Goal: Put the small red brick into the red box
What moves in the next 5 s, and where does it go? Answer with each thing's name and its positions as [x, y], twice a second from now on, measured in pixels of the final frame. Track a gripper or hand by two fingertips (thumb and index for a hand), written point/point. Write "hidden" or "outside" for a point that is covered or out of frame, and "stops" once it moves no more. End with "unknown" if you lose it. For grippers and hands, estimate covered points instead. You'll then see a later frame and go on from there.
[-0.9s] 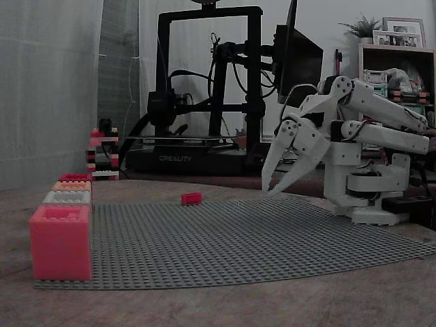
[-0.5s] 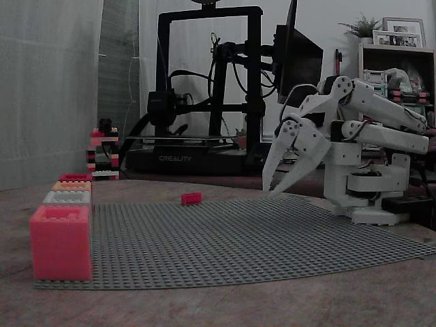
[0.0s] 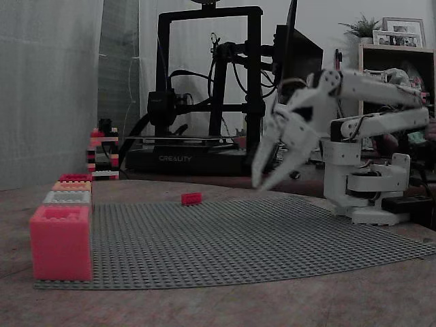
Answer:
small red brick: [191, 199] [191, 199] [191, 199] [191, 199] [186, 194] [161, 168] [127, 158] [88, 157] hidden hidden hidden
human hand on the left: outside [377, 126]/[368, 130] [372, 126]/[363, 131] [370, 131]/[361, 135] [367, 130]/[359, 135] [358, 115]/[351, 122] [352, 110]/[346, 117] [348, 111]/[343, 117] [346, 110]/[341, 115] [348, 105]/[342, 112] [380, 117]/[375, 127]
human hand on the right: outside [412, 102]/[407, 106] [403, 99]/[397, 104] [400, 99]/[395, 105] [399, 100]/[393, 106] [398, 100]/[392, 106] [395, 102]/[389, 108] [391, 104]/[385, 111] [391, 103]/[385, 110] [398, 99]/[392, 105] [422, 108]/[417, 113]
gripper: [264, 197]/[264, 197] [215, 169]/[215, 169] [201, 178]/[193, 173] [201, 192]/[192, 188] [199, 200]/[191, 196] [188, 192]/[186, 191] [116, 132]/[114, 129] [83, 158]/[81, 155] [81, 164]/[77, 160] [82, 161]/[82, 160] [211, 179]/[211, 179]

